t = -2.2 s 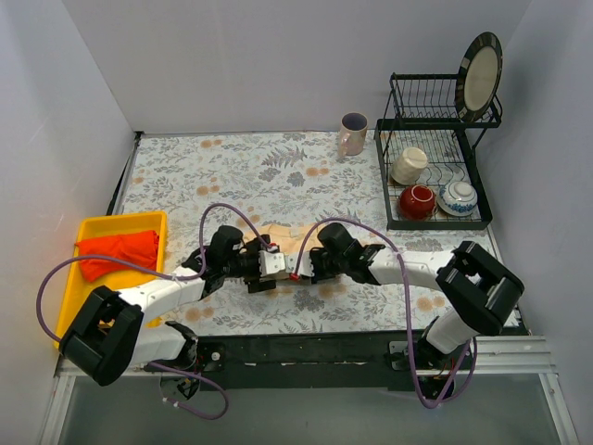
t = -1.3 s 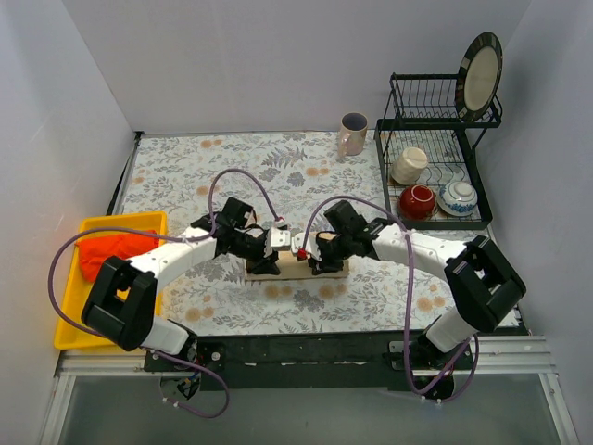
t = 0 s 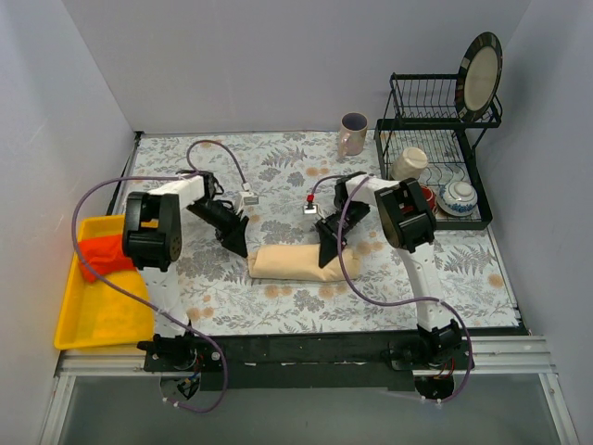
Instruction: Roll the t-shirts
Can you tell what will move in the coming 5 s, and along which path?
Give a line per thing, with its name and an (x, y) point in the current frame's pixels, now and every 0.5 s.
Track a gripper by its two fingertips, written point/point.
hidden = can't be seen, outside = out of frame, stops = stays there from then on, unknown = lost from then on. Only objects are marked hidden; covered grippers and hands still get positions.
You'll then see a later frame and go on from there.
cream t-shirt: (304, 262) (307, 262) (308, 262) (312, 258) (316, 252) (313, 253) (310, 255) (309, 255) (301, 253) stops
robot's left gripper: (246, 249)/(249, 256) (288, 256)/(287, 284) (308, 252)/(308, 281) (317, 254)/(316, 276) (322, 252)/(320, 265) (316, 254)/(315, 263) (314, 257)/(314, 264) (313, 256)/(313, 262) (291, 238)/(301, 259) (272, 218)/(288, 240) (302, 243)/(302, 279)
robot's right gripper: (320, 266)/(319, 266) (322, 265)/(323, 265) (323, 264)/(323, 265) (325, 263)/(326, 264) (354, 230)/(359, 226) (354, 254)/(359, 228) (339, 266)/(340, 237) (333, 279)/(331, 252) (324, 262)/(323, 256) stops

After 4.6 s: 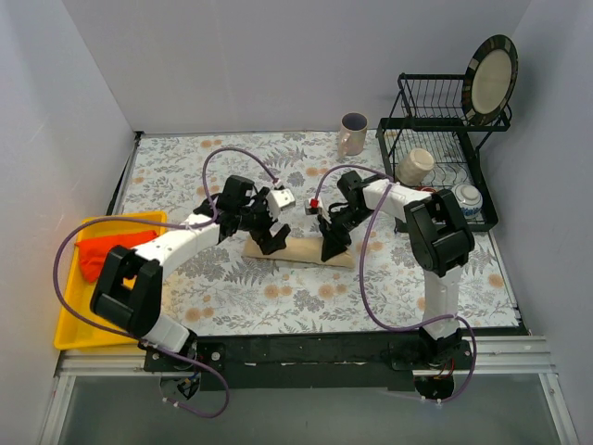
cream t-shirt: (298, 250) (298, 252) (298, 253) (300, 254) (295, 254) (224, 231) (133, 232) (96, 261) (124, 273) (141, 267) (148, 263)
yellow tray: (113, 279) (113, 279) (113, 279) (113, 279) (113, 279) (113, 279) (113, 279) (113, 279) (124, 276) (142, 269) (149, 262)
red rolled t-shirt: (118, 254) (118, 254) (118, 254) (118, 254) (118, 254) (118, 254) (118, 254) (118, 254) (127, 250) (143, 242) (152, 235)
robot's left gripper: (274, 220)/(288, 246) (303, 242)/(303, 277) (307, 234)/(307, 266) (314, 241)/(311, 264) (308, 250)/(305, 262) (243, 215)/(243, 228) (116, 216)/(121, 229) (109, 258)/(115, 269) (141, 264)/(146, 275) (157, 256)/(160, 267) (165, 247)/(167, 258)
robot's right gripper: (322, 259)/(322, 255) (323, 259)/(322, 255) (322, 261)/(321, 259) (323, 262)/(323, 262) (347, 218)/(349, 204) (360, 218)/(367, 200) (367, 236)/(375, 218) (374, 244)/(382, 225) (377, 248)/(386, 230) stops

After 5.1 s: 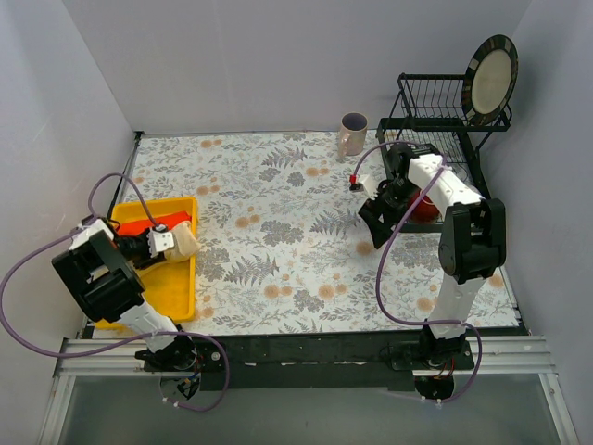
cream t-shirt: (148, 262) (149, 261) (150, 260) (149, 264) (148, 267) (151, 259) (159, 258) (167, 256) (170, 255) (171, 257) (173, 261)
red rolled t-shirt: (152, 235) (152, 236) (153, 237) (153, 235) (153, 234) (152, 225) stops
robot's left gripper: (164, 246)/(166, 258) (148, 240)/(155, 248) (152, 259)/(162, 259) (133, 261)/(143, 262) (146, 271)/(154, 275) (155, 254)/(164, 254) (159, 252)/(169, 249) (167, 253)/(178, 249) (173, 253)/(183, 248) (172, 259)/(183, 253) (145, 231)/(176, 225)
robot's right gripper: (376, 247)/(385, 230) (371, 239)/(380, 223) (367, 239)/(376, 223) (366, 239)/(374, 224) (362, 238)/(369, 224) (361, 237)/(368, 222) (357, 236)/(364, 221) (357, 241)/(364, 227) (357, 245)/(364, 231) (354, 241)/(361, 227) (351, 233)/(358, 218)

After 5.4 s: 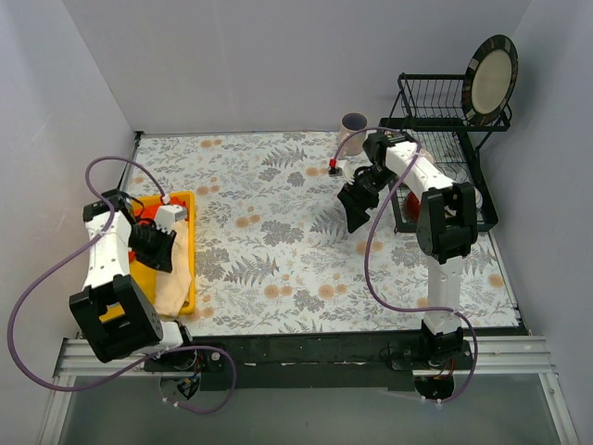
robot's left gripper: (171, 269)/(173, 270) (187, 295)/(188, 297) (188, 280)/(188, 281) (163, 208)/(164, 208) (170, 224)/(172, 224) (165, 224)/(167, 225) (136, 245)/(138, 245) (129, 254)/(130, 254) (125, 232)/(127, 233) (119, 195)/(137, 200) (186, 150)/(216, 158)
robot's right gripper: (349, 231)/(355, 217) (350, 237)/(356, 223) (348, 233)/(355, 219) (348, 230)/(355, 215) (350, 234)/(356, 219) (350, 234)/(356, 219) (350, 234)/(355, 220) (350, 235)/(356, 221) (351, 235)/(357, 221) (345, 210)/(353, 192) (333, 163)/(352, 142)

